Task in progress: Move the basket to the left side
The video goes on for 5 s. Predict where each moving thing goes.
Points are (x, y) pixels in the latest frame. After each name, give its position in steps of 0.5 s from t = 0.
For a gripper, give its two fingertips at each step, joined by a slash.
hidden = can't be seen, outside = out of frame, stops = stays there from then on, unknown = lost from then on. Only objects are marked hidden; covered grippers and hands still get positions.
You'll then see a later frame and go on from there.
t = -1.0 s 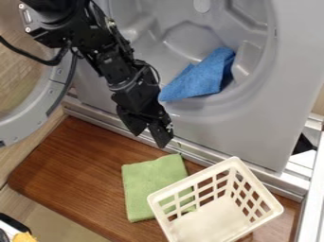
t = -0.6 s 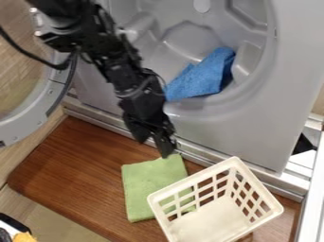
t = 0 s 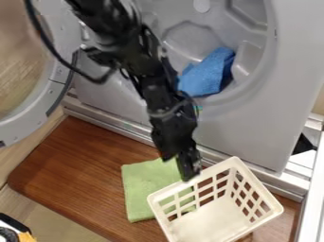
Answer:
white plastic basket: (214, 205) (213, 205) (212, 203) (212, 206) (184, 197) (148, 175) (124, 163) (117, 166) (111, 169) (105, 172) (104, 172)
black robot gripper: (165, 161)/(186, 181) (177, 179)/(195, 197) (186, 192)/(193, 200) (185, 194)/(192, 202) (157, 184)/(164, 191) (123, 163)/(130, 170) (99, 151)/(109, 160) (91, 153)/(106, 165) (82, 155)/(104, 170) (77, 155)/(103, 171) (82, 146)/(106, 156)

